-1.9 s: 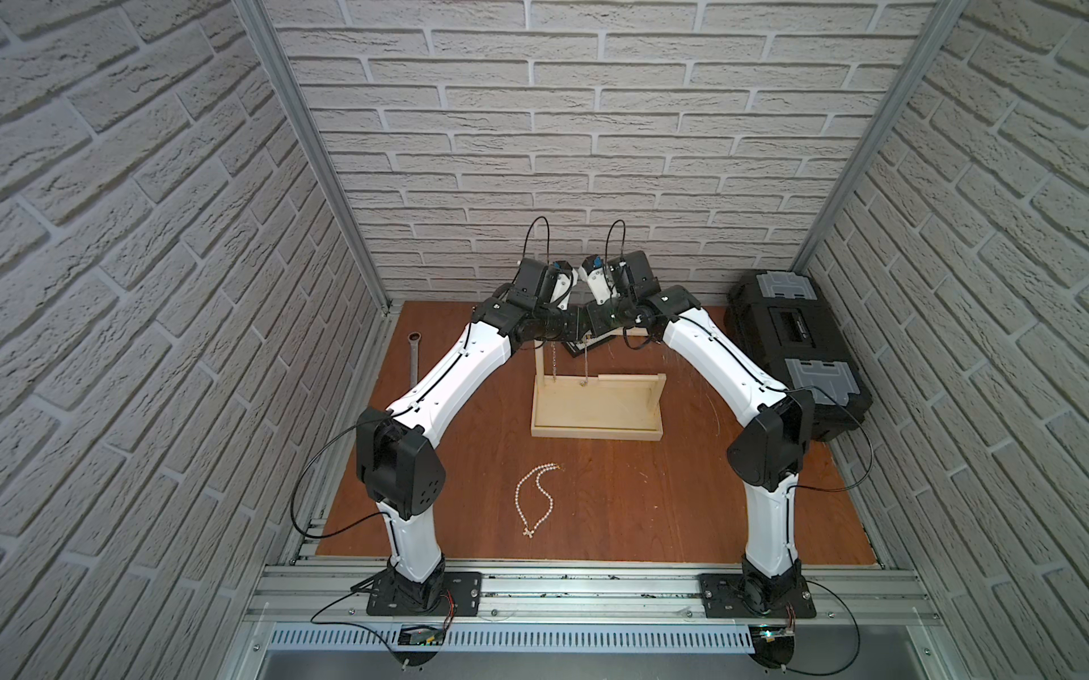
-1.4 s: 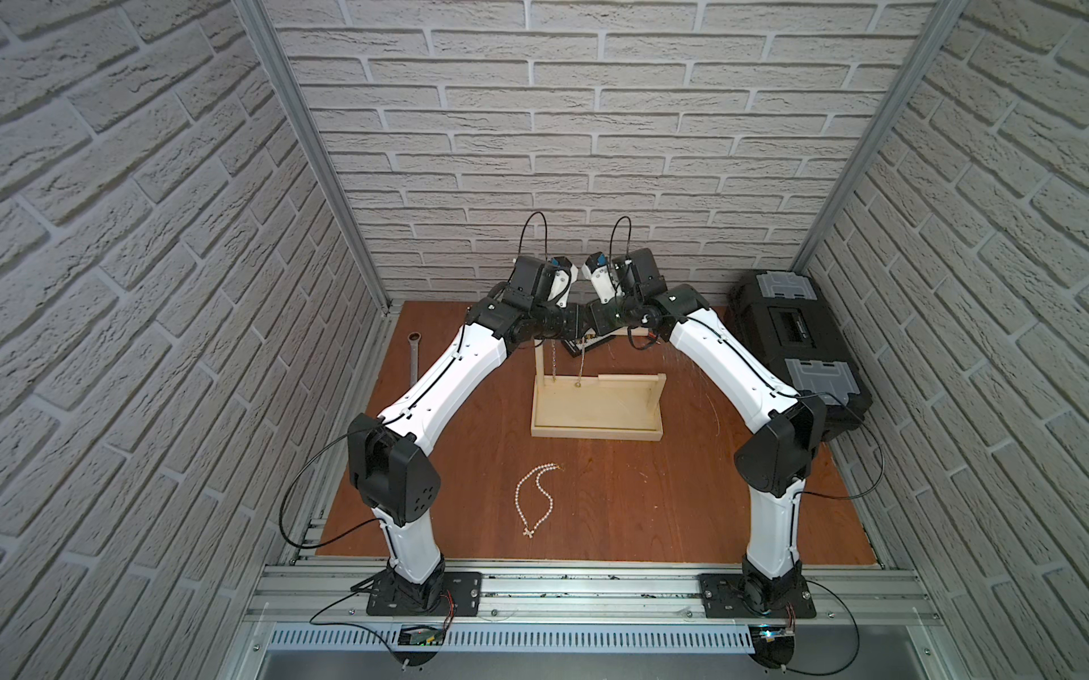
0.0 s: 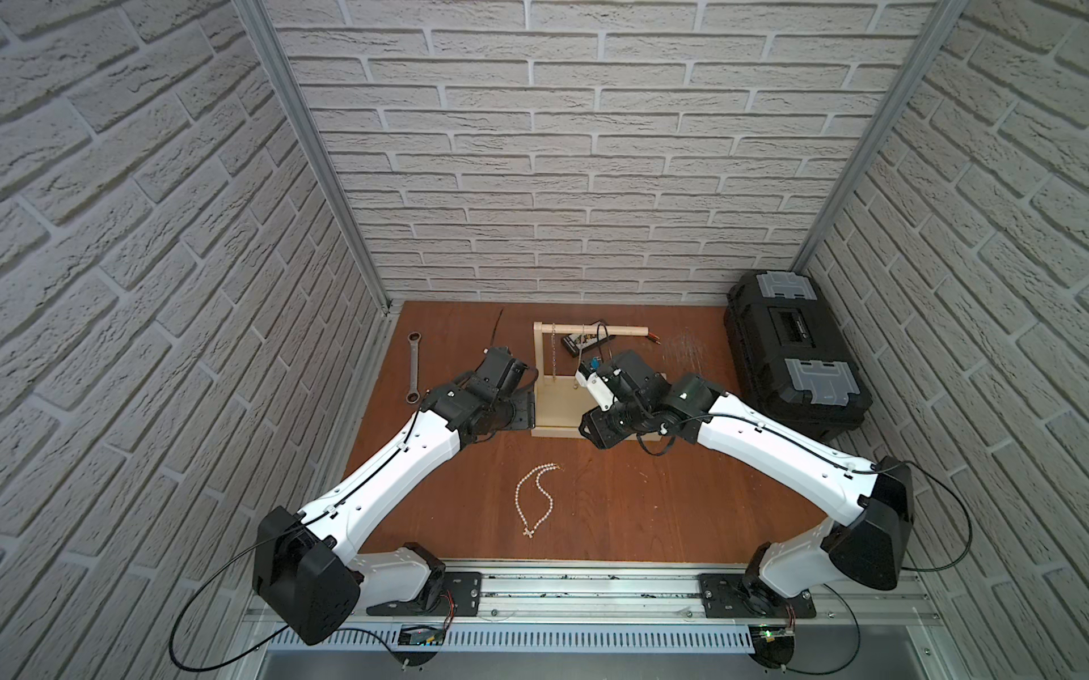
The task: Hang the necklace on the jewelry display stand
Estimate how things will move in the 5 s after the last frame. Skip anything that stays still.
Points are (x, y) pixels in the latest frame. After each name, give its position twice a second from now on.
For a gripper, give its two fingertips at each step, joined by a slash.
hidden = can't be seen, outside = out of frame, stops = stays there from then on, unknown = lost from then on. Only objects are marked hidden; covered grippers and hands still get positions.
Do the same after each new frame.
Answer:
pearl bead necklace: (534, 498) (534, 498) (534, 498) (534, 498) (534, 498) (536, 495) (539, 489) (544, 482) (556, 470) (567, 466) (573, 467)
robot's left gripper: (499, 412)/(530, 410) (479, 435)/(498, 429) (451, 430)/(469, 420) (447, 432)/(464, 422) (443, 432)/(460, 421) (442, 430)/(459, 420) (442, 429)/(459, 418) (499, 430)/(516, 426) (525, 447)/(542, 445) (536, 446)/(552, 446) (549, 440)/(565, 441)
robot's right gripper: (582, 431)/(599, 421) (558, 467)/(574, 459) (536, 483)/(546, 477) (532, 484)/(543, 479) (536, 485)/(543, 482) (540, 484)/(544, 482) (554, 473)/(557, 471) (556, 454)/(559, 452) (563, 441)/(566, 439) (566, 424)/(569, 422) (568, 413)/(572, 411)

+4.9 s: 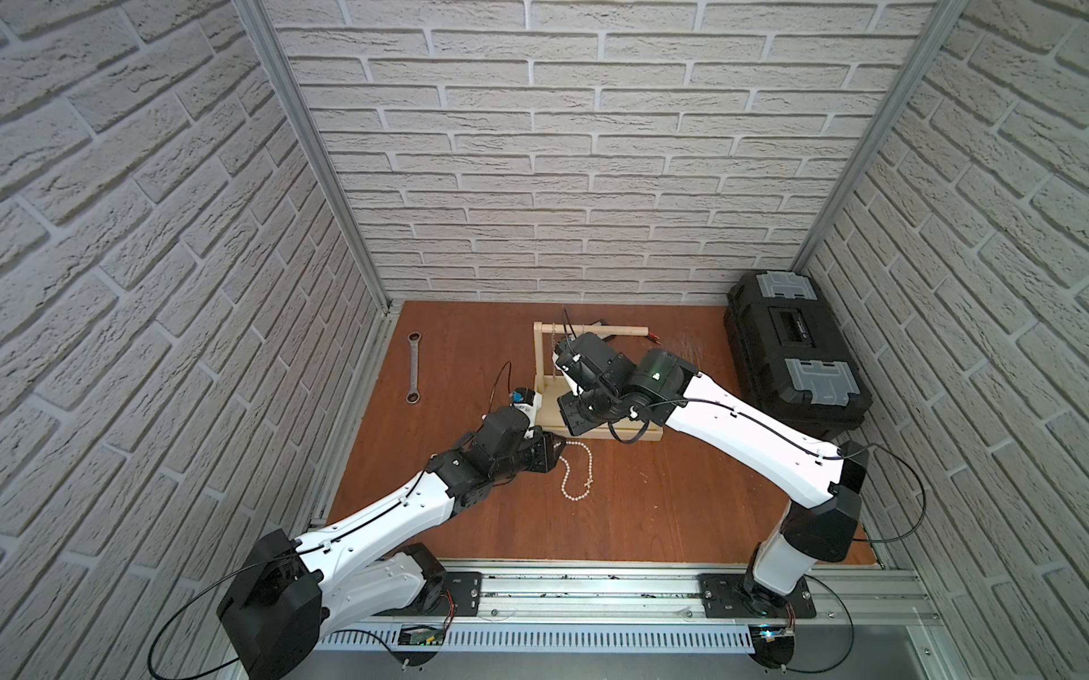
pearl bead necklace: (573, 466) (570, 471) (570, 471) (570, 471) (570, 472) (560, 462) (555, 448) (560, 440) (560, 471) stops
robot's left gripper: (548, 441)/(564, 442) (488, 438)/(505, 432) (444, 441)/(461, 430) (440, 441)/(458, 430) (439, 441)/(456, 430) (447, 445)/(464, 435) (488, 435)/(504, 430) (517, 404)/(533, 403) (522, 400)/(538, 400) (494, 405)/(511, 402) (490, 409)/(507, 405)
robot's right gripper: (568, 413)/(572, 411) (567, 439)/(581, 433) (538, 465)/(553, 456) (535, 462)/(547, 455) (539, 459)/(542, 458) (540, 447)/(542, 446) (549, 419)/(552, 418) (556, 409)/(559, 407) (573, 400)/(579, 398) (581, 461)/(596, 454) (577, 467)/(590, 460)

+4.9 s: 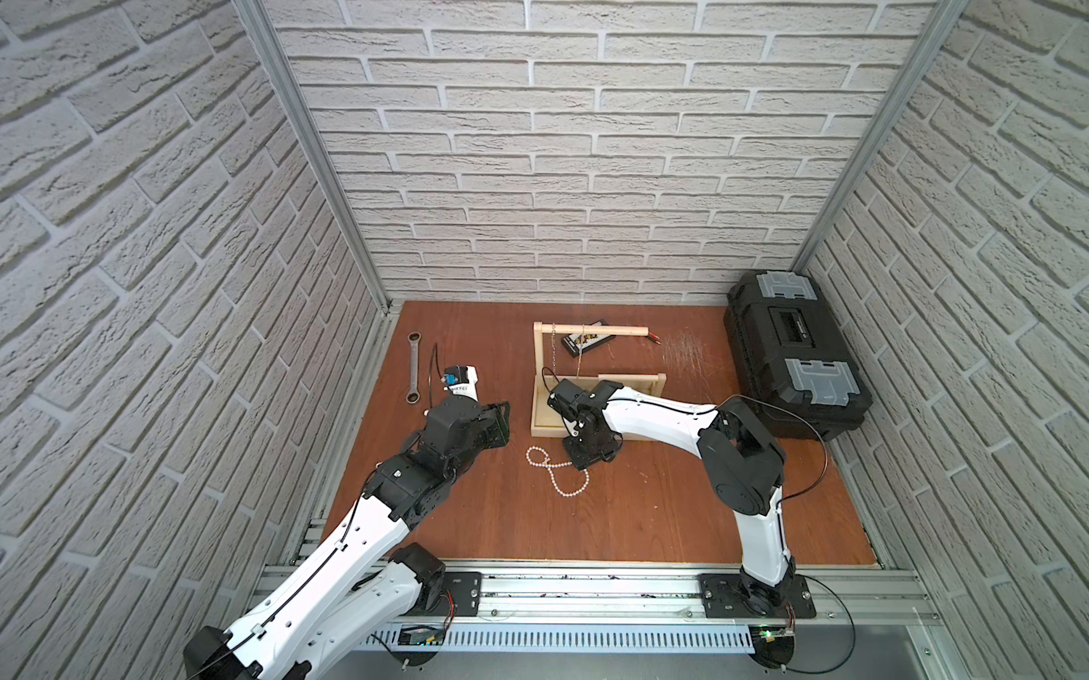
pearl bead necklace: (560, 471) (558, 472) (557, 469) (560, 459) (567, 433) (568, 419) (575, 420) stops
robot's left gripper: (490, 409)/(507, 405) (489, 409)/(506, 405) (489, 411)/(506, 407) (489, 426)/(506, 423) (519, 420)/(535, 420) (545, 400)/(561, 404) (554, 394)/(571, 399) (564, 398)/(580, 403) (562, 402)/(578, 408) (567, 397)/(583, 403) (578, 385)/(587, 389)
robot's right gripper: (577, 466)/(591, 460) (576, 470)/(585, 466) (578, 469)/(579, 468) (572, 439)/(574, 438) (569, 410)/(571, 409) (571, 384)/(572, 384) stops

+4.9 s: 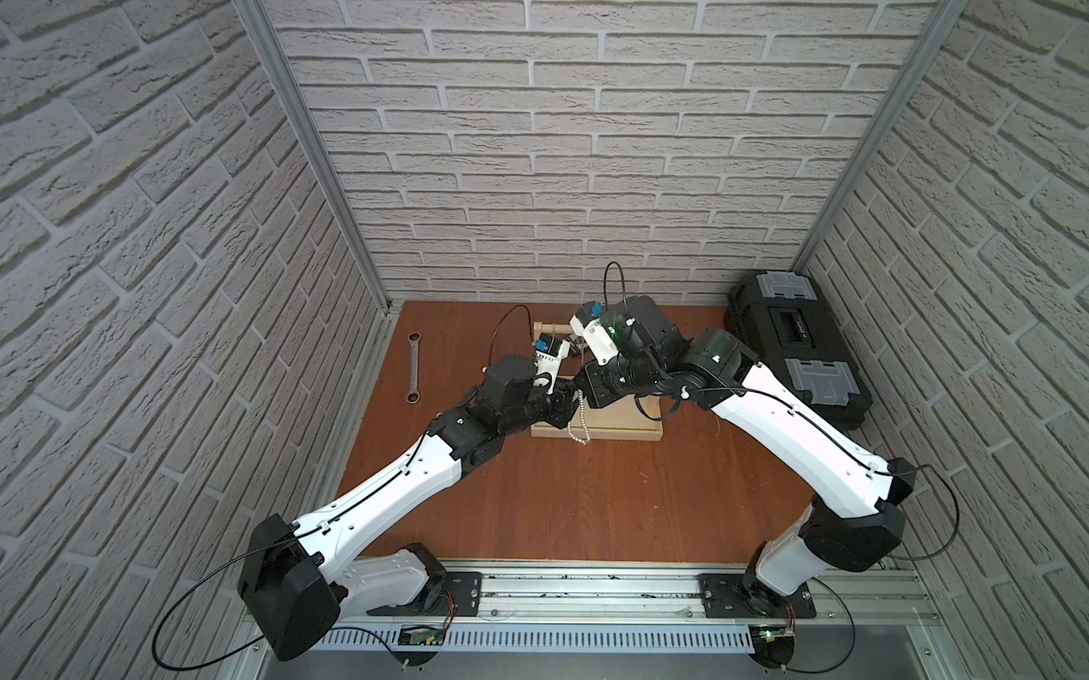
pearl bead necklace: (578, 418) (585, 418) (588, 402) (592, 383) (594, 380) (602, 376) (614, 361) (618, 351) (612, 347) (613, 345) (621, 343)
robot's left gripper: (574, 385)/(587, 391) (585, 380)/(586, 381) (591, 370)/(591, 370) (598, 354)/(599, 354) (602, 355)/(604, 356) (610, 344)/(612, 345) (621, 331)/(623, 332) (632, 325)/(634, 326) (633, 313)/(636, 314) (632, 312)/(634, 313) (640, 301)/(641, 301)
robot's right gripper: (577, 381)/(579, 381) (585, 378)/(586, 377) (591, 370)/(606, 364) (603, 382)/(620, 376) (598, 366)/(614, 361) (602, 358)/(609, 356) (621, 339)/(627, 338) (634, 317)/(638, 316) (629, 344)/(647, 341) (621, 331)/(635, 327) (619, 337)/(633, 333)

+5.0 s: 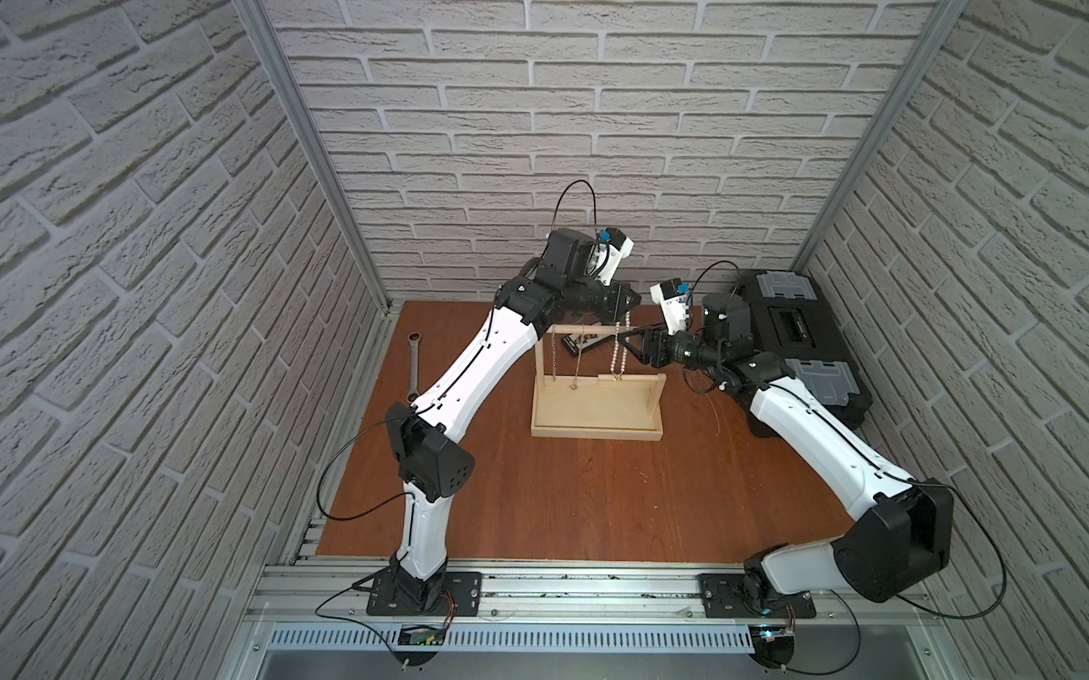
pearl bead necklace: (621, 343) (635, 345) (648, 345) (655, 331) (653, 335) (646, 344) (631, 348) (613, 354) (625, 351) stops
robot's left gripper: (640, 301)/(641, 301) (661, 309)/(662, 309) (670, 313)/(672, 313) (678, 303)/(680, 303) (665, 303)/(666, 303) (656, 312)/(658, 312) (645, 322)/(647, 322) (629, 326)/(631, 327) (623, 334)/(629, 335) (618, 334)/(623, 335) (601, 325)/(607, 326)
robot's right gripper: (619, 337)/(633, 333) (632, 332)/(645, 329) (651, 332)/(662, 331) (657, 334)/(668, 333) (659, 339)/(670, 338) (663, 343)/(674, 342) (664, 343)/(675, 343) (663, 347)/(674, 347) (663, 347)/(674, 347) (657, 349)/(667, 349) (631, 338)/(640, 338)

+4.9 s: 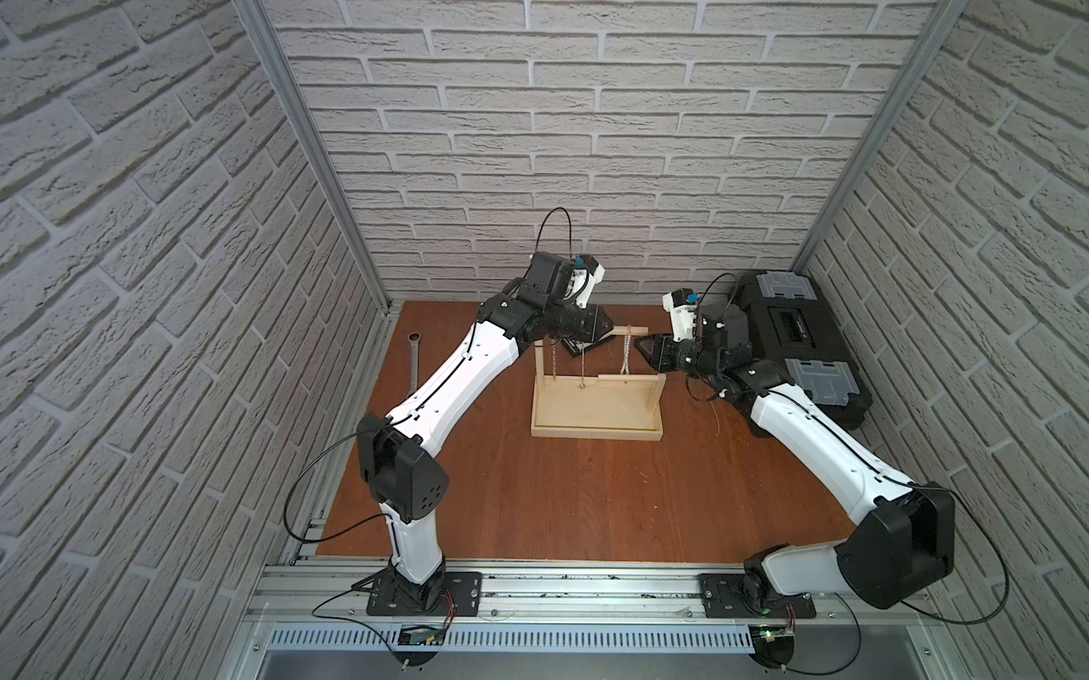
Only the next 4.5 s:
pearl bead necklace: (626, 355) (620, 354) (618, 355) (606, 355) stops
robot's left gripper: (606, 325)/(613, 326) (586, 332)/(592, 332) (579, 330)/(586, 330) (575, 334)/(582, 335) (572, 335)/(579, 336) (553, 334)/(573, 335) (515, 353)/(536, 352) (496, 360)/(520, 356) (426, 393)/(469, 383) (409, 402)/(449, 397)
robot's right gripper: (634, 342)/(643, 342) (621, 342)/(631, 341) (613, 343)/(622, 343) (600, 340)/(604, 340) (598, 340)/(604, 339) (615, 340)/(624, 338) (618, 328)/(628, 326) (597, 345)/(609, 342) (643, 344)/(688, 335) (690, 390)/(734, 389)

